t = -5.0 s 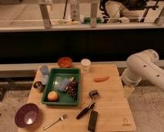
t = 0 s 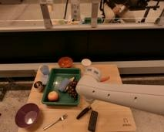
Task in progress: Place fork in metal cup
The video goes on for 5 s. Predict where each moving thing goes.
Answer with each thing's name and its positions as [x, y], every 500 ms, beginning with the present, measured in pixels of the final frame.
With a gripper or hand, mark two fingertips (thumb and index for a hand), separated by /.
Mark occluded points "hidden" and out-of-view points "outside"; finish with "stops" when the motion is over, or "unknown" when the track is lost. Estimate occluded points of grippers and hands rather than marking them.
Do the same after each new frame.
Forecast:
small white cup: [123, 9] [123, 9] [123, 9] [123, 9] [123, 9] [124, 10] [101, 1] [77, 14] [76, 21] stops
human hand on the left: [120, 8]/[120, 11] [120, 8]/[121, 11] [120, 7]/[121, 11] [121, 7]/[122, 10] [121, 7]/[122, 10] [122, 7]/[122, 10] [103, 2]/[101, 4] [78, 11]/[74, 11] [77, 18]/[73, 19] [90, 7]/[88, 8] [109, 7]/[110, 11]
human hand on the right: [123, 6]/[124, 11] [123, 7]/[124, 11] [123, 7]/[124, 11] [124, 7]/[124, 11] [124, 7]/[124, 11] [124, 7]/[124, 11] outside [120, 8]/[121, 12] [119, 9]/[120, 13] [119, 9]/[119, 12] [114, 7]/[112, 11]
robot's right gripper: [95, 106]/[82, 90] [91, 105]/[78, 90] [86, 106]/[73, 91] [80, 107]/[66, 94] [75, 108]/[60, 96] [74, 109]/[59, 98] [73, 110]/[58, 99] [73, 110]/[58, 100] [73, 111]/[58, 101] [71, 112]/[55, 102] [67, 118]/[53, 106]

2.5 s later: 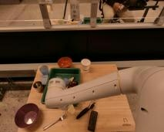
metal fork: [56, 122] [56, 122] [56, 122] [56, 122] [56, 122] [56, 122] [56, 122] [56, 121] [55, 120] [55, 118] [55, 117]
small white cup: [124, 10] [101, 1] [77, 14] [76, 21] stops
human hand on the left: [122, 7]/[122, 10] [103, 2]/[101, 4] [78, 11]/[74, 11] [77, 18]/[73, 19] [90, 7]/[88, 8] [109, 7]/[110, 11] [84, 8]/[81, 11] [82, 8]/[78, 10] [86, 8]/[83, 10] [89, 7]/[87, 9] [93, 7]/[91, 9]
human hand on the right: [124, 7]/[124, 11] outside [120, 8]/[121, 12] [119, 9]/[120, 13] [119, 9]/[119, 12] [114, 7]/[112, 11] [114, 11]/[113, 15] outside outside outside outside
robot's right gripper: [74, 109]/[59, 98] [73, 110]/[58, 99] [73, 110]/[58, 100] [73, 111]/[58, 101] [71, 112]/[55, 102] [67, 118]/[53, 106] [65, 124]/[56, 108] [64, 126]/[55, 108] [62, 125]/[55, 109] [58, 120]/[55, 115] [58, 118]/[57, 115]

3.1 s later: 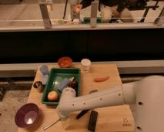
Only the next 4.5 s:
metal fork: [56, 122] [56, 121] [55, 119] [55, 118] [55, 117] [54, 116] [54, 115] [54, 113] [53, 112] [53, 111]
human hand on the left: [79, 8]/[75, 11] [83, 8]/[79, 10] [87, 8]/[84, 10] [90, 7]/[88, 9] [94, 7]/[92, 9] [98, 6]/[96, 8] [101, 6]/[101, 8] [105, 5]/[105, 7] [109, 5]/[109, 7] [111, 5]/[112, 6]
robot's right gripper: [65, 125]/[56, 108] [64, 126]/[55, 108] [61, 124]/[54, 110] [58, 119]/[56, 115] [58, 118]/[56, 115] [58, 118]/[56, 115] [58, 116]/[57, 115] [58, 114]/[57, 113] [57, 112]/[57, 111] [56, 107]/[55, 106]

